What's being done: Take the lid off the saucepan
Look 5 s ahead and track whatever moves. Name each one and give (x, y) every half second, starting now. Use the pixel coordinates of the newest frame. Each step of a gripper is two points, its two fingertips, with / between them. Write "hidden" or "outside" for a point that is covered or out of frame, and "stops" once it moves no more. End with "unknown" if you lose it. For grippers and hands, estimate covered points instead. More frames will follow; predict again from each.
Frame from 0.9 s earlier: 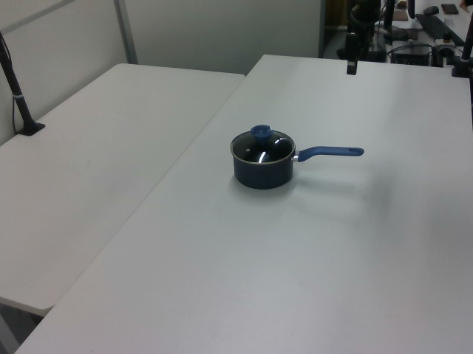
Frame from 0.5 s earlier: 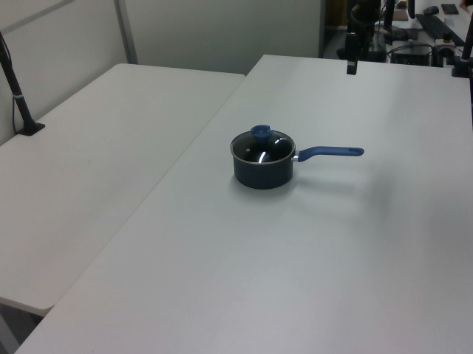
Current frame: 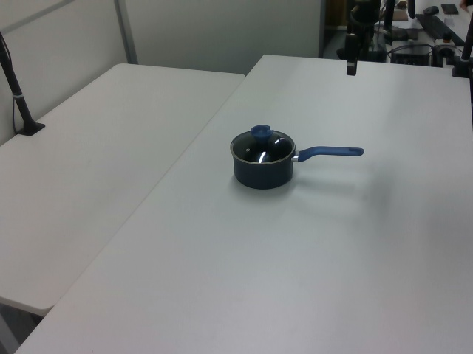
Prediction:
glass lid with blue knob: (262, 146) (262, 146) (262, 146) (262, 146) (262, 146) (262, 146) (263, 145) (274, 120) (314, 110) (340, 140) (338, 155)
gripper: (362, 60)/(351, 75) (326, 71)/(313, 82) (291, 110)/(266, 116) (284, 121)/(254, 122) (276, 132)/(247, 134) (273, 135)/(250, 138) (270, 135)/(252, 138) (279, 108)/(263, 112) (321, 95)/(310, 101) (344, 128)/(334, 136) (340, 142)/(331, 151)

